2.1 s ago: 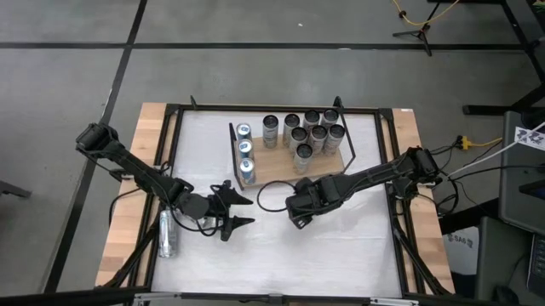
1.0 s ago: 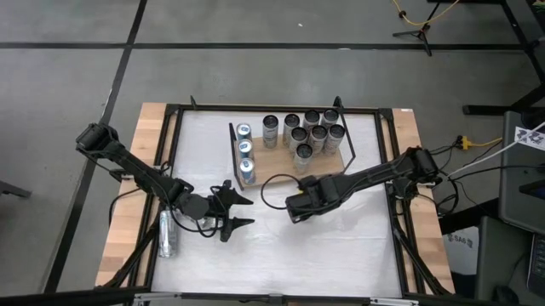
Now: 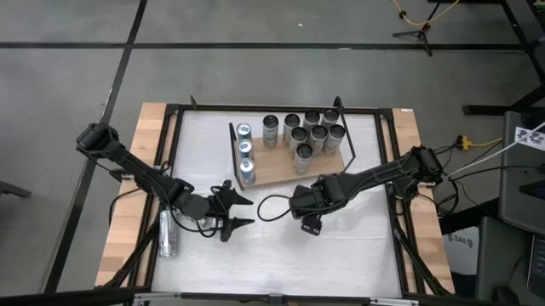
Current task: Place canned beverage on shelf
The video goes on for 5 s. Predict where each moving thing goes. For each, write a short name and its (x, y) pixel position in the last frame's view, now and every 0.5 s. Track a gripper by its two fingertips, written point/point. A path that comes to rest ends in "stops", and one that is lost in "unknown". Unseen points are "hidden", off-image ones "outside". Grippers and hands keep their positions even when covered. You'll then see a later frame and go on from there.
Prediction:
robot's right gripper: (308, 219)/(316, 198) (316, 219)/(308, 198) (313, 220)/(303, 200) (312, 216)/(305, 203) (305, 213)/(310, 199) (301, 211)/(314, 204) (297, 213)/(311, 207) (296, 213)/(310, 207) stops

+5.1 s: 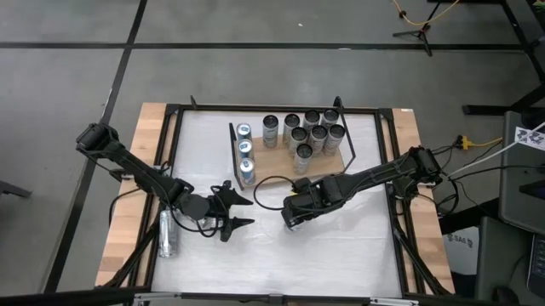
robot's right gripper: (295, 216)/(308, 210) (294, 215)/(308, 208) (291, 216)/(310, 207) (281, 219)/(300, 210) (281, 219)/(296, 205) (285, 223)/(290, 202) (284, 231)/(281, 207) (296, 238)/(281, 219) (303, 228)/(285, 214) stops

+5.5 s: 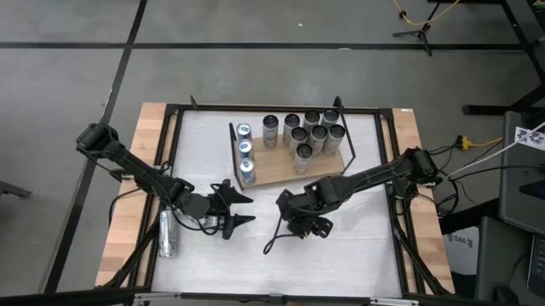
robot's right gripper: (304, 229)/(286, 215) (298, 225)/(287, 215) (292, 212)/(282, 199) (283, 168)/(277, 154) (279, 151)/(275, 137) (277, 151)/(273, 137) (277, 150)/(272, 137) (277, 150)/(272, 136) (278, 152)/(271, 134) (279, 149)/(273, 131) (282, 145)/(277, 125)

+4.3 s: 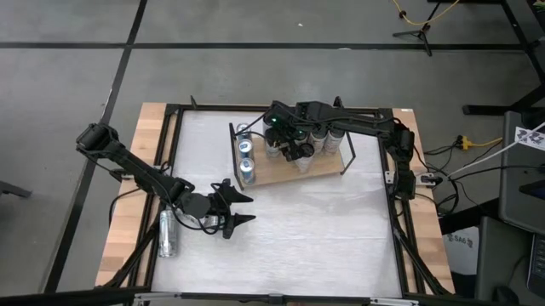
silver can with black lid: (220, 207) (220, 207) (220, 207) (220, 207) (220, 207) (220, 207) (220, 207) (220, 207) (222, 206) (225, 203) (228, 200)
robot's left gripper: (254, 201)/(256, 217) (254, 201)/(256, 217) (255, 199)/(257, 214) (258, 190)/(262, 206) (230, 206)/(239, 218) (217, 223)/(230, 230) (212, 232)/(227, 235) (209, 229)/(224, 232) (214, 224)/(228, 227) (216, 220)/(231, 222) (219, 214)/(234, 217)
robot's right gripper: (279, 148)/(273, 130) (278, 146)/(272, 126) (293, 165)/(286, 143) (311, 207)/(301, 186) (305, 235)/(296, 215) (298, 236)/(290, 216) stops

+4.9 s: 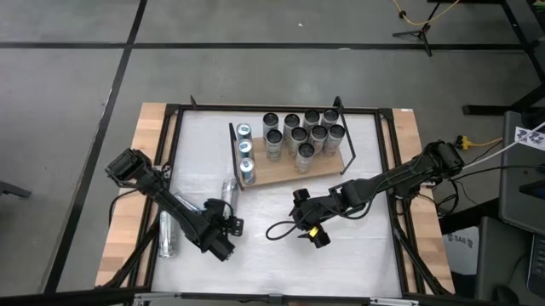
silver can with black lid: (228, 200) (229, 199) (230, 199) (230, 199) (231, 199) (231, 199) (231, 199) (231, 199) (228, 202) (216, 220) (203, 238)
robot's left gripper: (219, 215)/(233, 218) (221, 212)/(236, 215) (221, 212)/(235, 216) (222, 211)/(237, 215) (222, 208)/(240, 212) (222, 209)/(240, 213) (223, 213)/(241, 218) (224, 213)/(239, 215) (223, 215)/(236, 217) (215, 227)/(227, 232) (195, 247)/(208, 252)

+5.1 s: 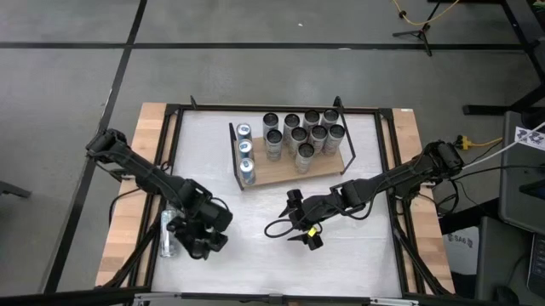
silver can with black lid: (201, 241) (202, 247) (203, 252) (207, 250) stops
robot's left gripper: (191, 251)/(205, 257) (190, 253)/(204, 259) (189, 257)/(202, 265) (192, 254)/(206, 263) (193, 253)/(207, 262) (196, 247)/(210, 256) (204, 230)/(215, 238) (208, 222)/(211, 237) (208, 233)/(205, 252) (210, 240)/(206, 261) (211, 239)/(208, 259)

